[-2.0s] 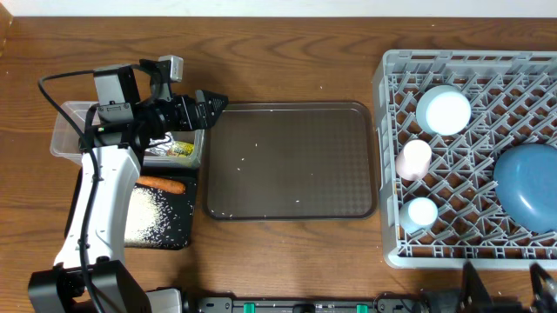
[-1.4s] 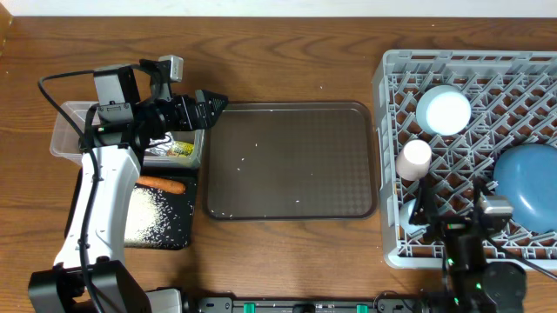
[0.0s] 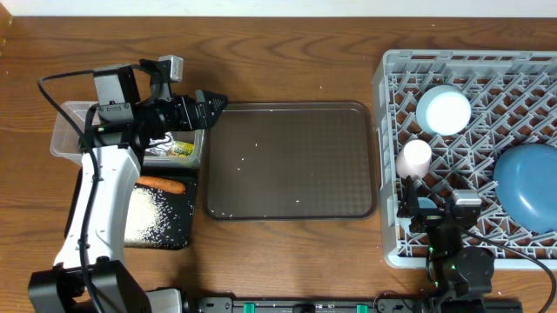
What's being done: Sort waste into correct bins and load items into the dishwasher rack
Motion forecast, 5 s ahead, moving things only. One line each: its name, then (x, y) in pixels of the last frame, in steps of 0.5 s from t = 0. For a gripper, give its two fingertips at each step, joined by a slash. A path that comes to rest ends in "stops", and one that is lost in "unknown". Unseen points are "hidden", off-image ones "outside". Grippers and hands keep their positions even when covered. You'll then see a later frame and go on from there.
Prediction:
robot's left gripper: (196, 100)/(226, 99) (196, 100)/(226, 99) (196, 100)/(226, 99) (196, 100)/(226, 99) (192, 88)/(234, 109) (193, 168)/(245, 234) (183, 228)/(237, 299) (213, 205)/(254, 258) (222, 193)/(259, 238) (211, 179)/(254, 213) (187, 167)/(237, 190)

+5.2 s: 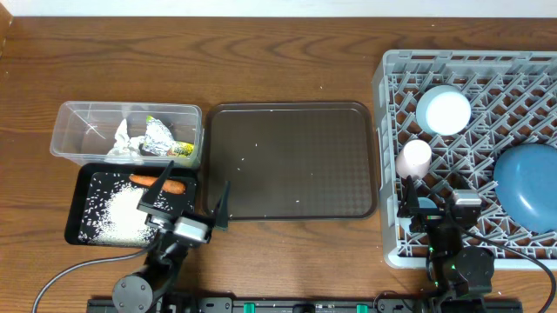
robot's left gripper: (174, 162)/(227, 182) (184, 167)/(230, 185) (165, 179)/(208, 178) (152, 182)/(193, 174) (157, 180)/(200, 176) (150, 181)/(193, 175) stops

